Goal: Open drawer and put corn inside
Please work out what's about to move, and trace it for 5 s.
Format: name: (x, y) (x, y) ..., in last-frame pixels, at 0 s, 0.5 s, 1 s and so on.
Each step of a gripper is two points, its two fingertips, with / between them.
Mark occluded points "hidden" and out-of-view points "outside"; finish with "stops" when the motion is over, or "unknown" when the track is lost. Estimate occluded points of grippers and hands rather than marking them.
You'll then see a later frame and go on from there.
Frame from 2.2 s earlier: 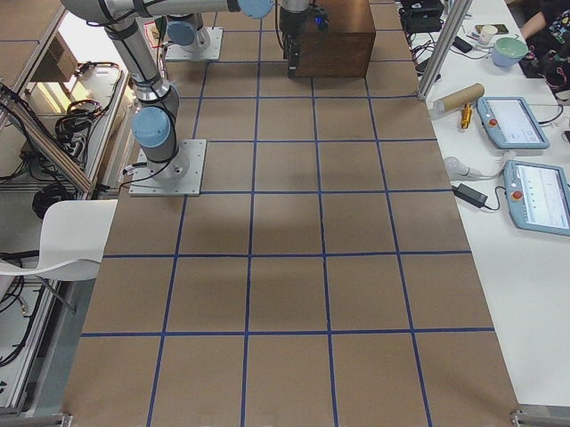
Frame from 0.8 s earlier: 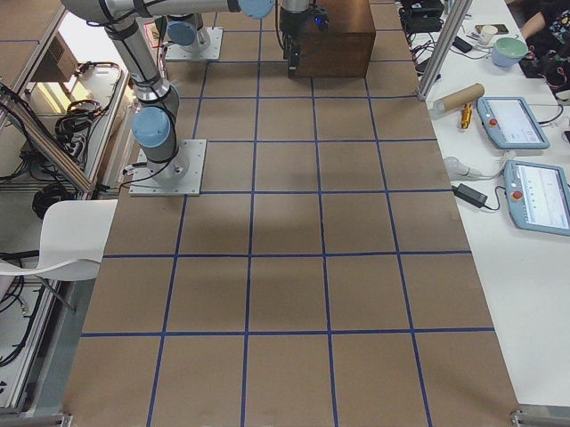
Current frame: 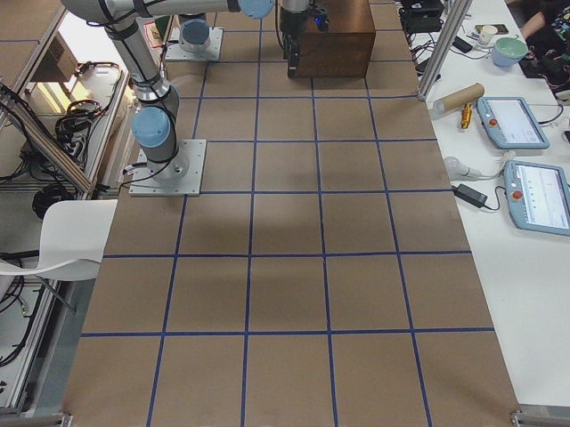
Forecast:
robot's left gripper: outside outside outside outside outside/(318, 2) (320, 6)/(321, 7) (321, 10)/(322, 11) (320, 13)/(321, 14) (320, 13)/(321, 15) (319, 11)/(320, 13) (317, 7)/(318, 10)

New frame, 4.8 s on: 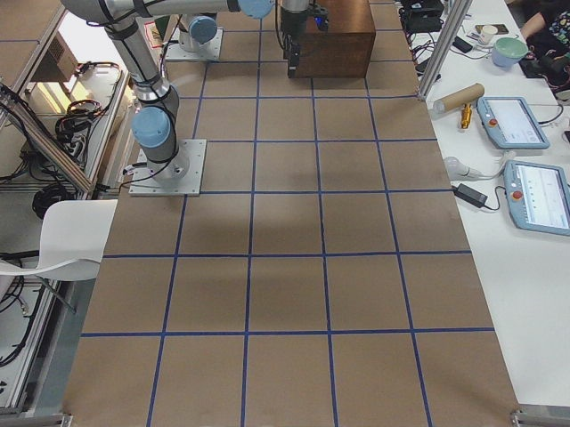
robot's left gripper: (317, 9)/(319, 11) (315, 5)/(317, 7) (313, 2)/(315, 4) outside/(313, 2) outside/(313, 2) outside outside outside outside/(307, 0) outside/(303, 8) (302, 2)/(302, 11)

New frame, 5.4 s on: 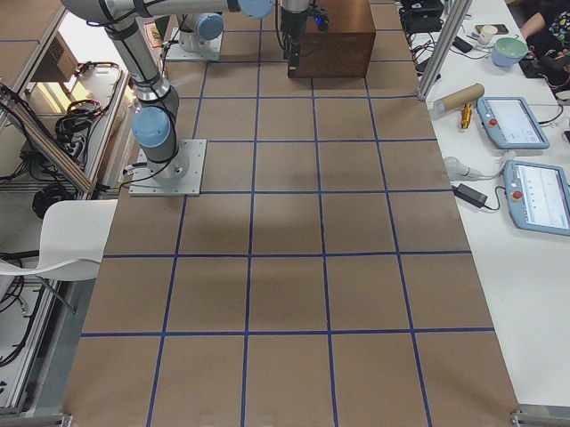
robot's left gripper: (301, 3)/(302, 12) (301, 6)/(301, 12) (301, 9)/(301, 11) (301, 9)/(301, 10) (303, 3)/(303, 3) outside outside outside outside outside outside

